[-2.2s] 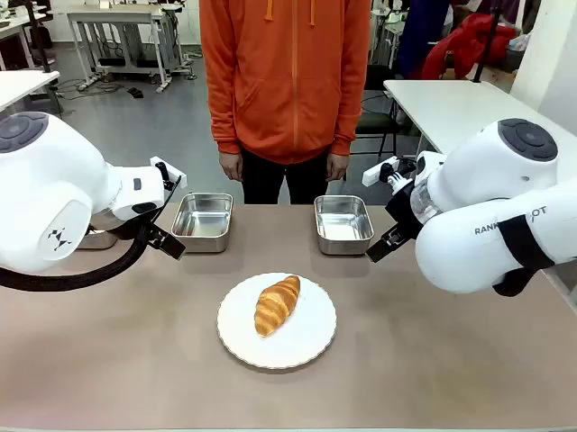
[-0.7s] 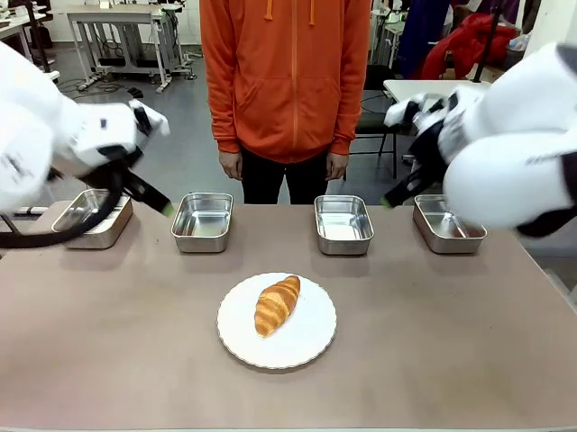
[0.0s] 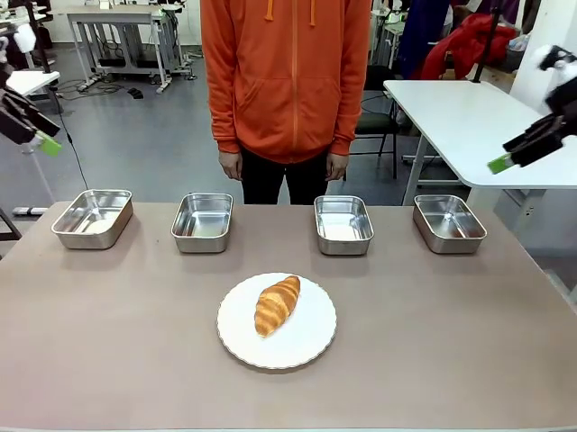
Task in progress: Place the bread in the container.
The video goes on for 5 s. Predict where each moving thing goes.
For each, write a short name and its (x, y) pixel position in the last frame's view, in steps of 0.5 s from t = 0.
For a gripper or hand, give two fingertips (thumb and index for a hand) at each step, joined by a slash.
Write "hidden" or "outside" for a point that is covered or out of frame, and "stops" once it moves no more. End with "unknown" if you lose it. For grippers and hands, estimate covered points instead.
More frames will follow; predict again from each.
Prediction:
robot's left gripper: (44, 152)/(45, 132) outside/(2, 137) outside outside outside outside stops
robot's right gripper: (506, 151)/(492, 167) (515, 153)/(505, 163) (514, 153)/(504, 162) (527, 147)/(517, 156) (533, 134)/(524, 141) stops

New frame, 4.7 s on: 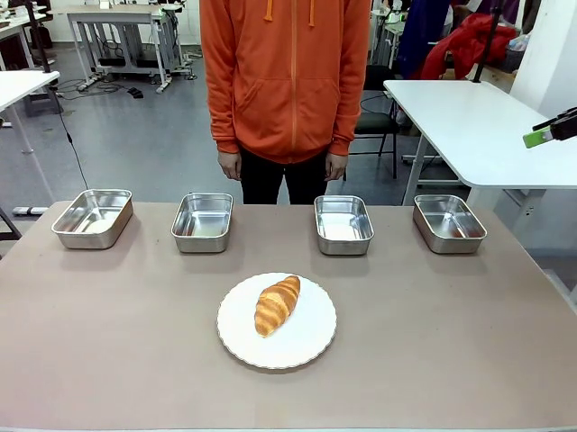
hand on the left: (238, 176)/(238, 180) (242, 176)/(242, 180) (253, 173)/(252, 177) (267, 174)/(266, 179) (268, 177)/(267, 181) (254, 178)/(253, 182) (236, 178)/(236, 183) stops
hand on the right: (326, 176)/(325, 181) (341, 178)/(344, 183) (403, 186)/(421, 192) (415, 189)/(436, 195) (415, 190)/(436, 195) (416, 190)/(436, 195) (414, 186)/(436, 195) (414, 185)/(436, 195) outside outside outside
robot's right gripper: (534, 133)/(525, 140) (534, 133)/(525, 140) (534, 133)/(525, 140) (534, 133)/(525, 140) (534, 133)/(525, 140) (533, 133)/(524, 140) (476, 106)/(455, 107) (376, 165)/(337, 164) (339, 247)/(291, 245) (341, 248)/(292, 246) (326, 262)/(277, 257)

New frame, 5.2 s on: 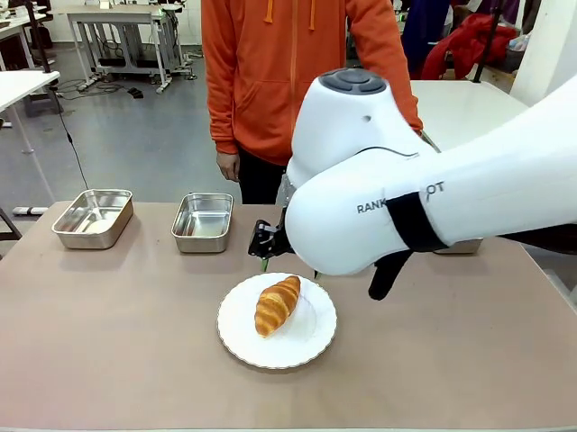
golden croissant: (277, 305) (277, 305) (277, 305) (277, 305) (277, 305) (275, 306) (273, 306) (278, 290) (296, 247) (369, 201) (402, 192)
robot's right gripper: (314, 276)/(265, 266) (295, 294)/(248, 282) (292, 303)/(248, 289) (296, 311)/(253, 297) (298, 317)/(256, 303) (291, 317)/(258, 306) (282, 315)/(260, 308) (282, 315)/(260, 308) (297, 268)/(275, 261) (379, 205)/(354, 203) (420, 197)/(399, 199)

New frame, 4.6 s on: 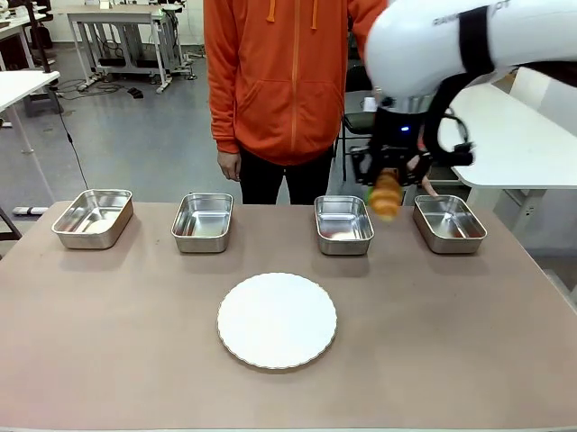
golden croissant: (386, 192) (406, 192) (431, 188) (451, 186) (447, 201) (449, 211) (453, 212) (449, 220) (446, 225) stops
hand on the right: (413, 183)/(436, 195) (413, 183)/(436, 195) (413, 183)/(436, 195) (413, 183)/(436, 195) (413, 183)/(434, 195) (413, 183)/(434, 195) (413, 183)/(434, 194) (413, 183)/(435, 194) (413, 183)/(435, 194) (392, 184)/(414, 195) (352, 178)/(365, 184)
robot's right gripper: (397, 200)/(372, 199) (420, 199)/(399, 200) (426, 194)/(405, 195) (459, 185)/(440, 185) (448, 201)/(432, 202) (451, 213)/(435, 216) (462, 207)/(439, 213) (469, 203)/(440, 210) (469, 204)/(440, 211) (469, 204)/(440, 211) (474, 191)/(443, 198)

